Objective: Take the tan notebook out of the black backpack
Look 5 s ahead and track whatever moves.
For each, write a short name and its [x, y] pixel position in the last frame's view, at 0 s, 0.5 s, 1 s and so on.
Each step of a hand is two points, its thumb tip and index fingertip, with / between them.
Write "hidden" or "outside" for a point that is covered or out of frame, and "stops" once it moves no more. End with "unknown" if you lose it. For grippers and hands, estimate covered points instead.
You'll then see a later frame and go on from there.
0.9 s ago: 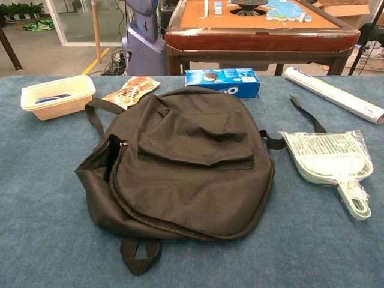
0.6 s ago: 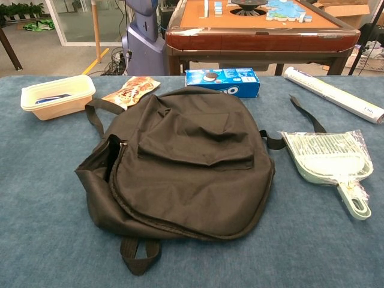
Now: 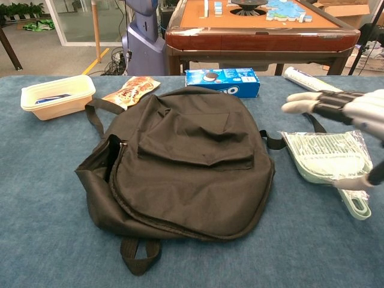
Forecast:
black backpack: [180, 169] [180, 169] [177, 169] [165, 171] [160, 171] [159, 171] [160, 164] [162, 154] [164, 150] stops
left robot hand: outside outside outside outside outside outside [0, 117]/[7, 79] [50, 141]/[69, 116] [99, 169]/[130, 151] [115, 188]/[159, 161] [107, 187]/[158, 156]
right robot hand: [334, 184]/[283, 109] [291, 183]/[243, 123] [260, 189]/[211, 134] [237, 198]/[186, 141] [223, 189]/[194, 175] [224, 176]/[207, 177] [224, 131]/[210, 129] [226, 103]/[217, 98] [233, 96]/[225, 92] [238, 96]/[230, 92] [240, 101]/[232, 97]

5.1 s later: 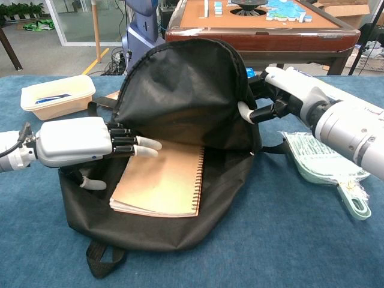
black backpack: [165, 152] [170, 152] [178, 152] [181, 152] [181, 154] [182, 159] [181, 167] [182, 170] [184, 171] stops
tan spiral notebook: [163, 176] [167, 177] [178, 175] [187, 173] [189, 168] [155, 125] [86, 64] [75, 39] [119, 45] [160, 101] [159, 152]
left robot hand: [105, 185]/[157, 154] [124, 192]/[176, 160] [140, 193]/[176, 170] [154, 179]/[169, 176] [163, 160]/[175, 151] [132, 94]/[143, 75] outside outside [122, 8]/[130, 0] [140, 78]/[152, 66] [104, 108]/[128, 67]
right robot hand: [240, 103]/[232, 98] [244, 102]/[236, 97] [247, 101]/[239, 97] [250, 100]/[241, 96] [255, 97]/[247, 93] [254, 105]/[247, 101] [258, 160]/[227, 113] [282, 168]/[243, 95] [327, 137]/[291, 51] [348, 122]/[318, 33] [368, 114]/[342, 26]

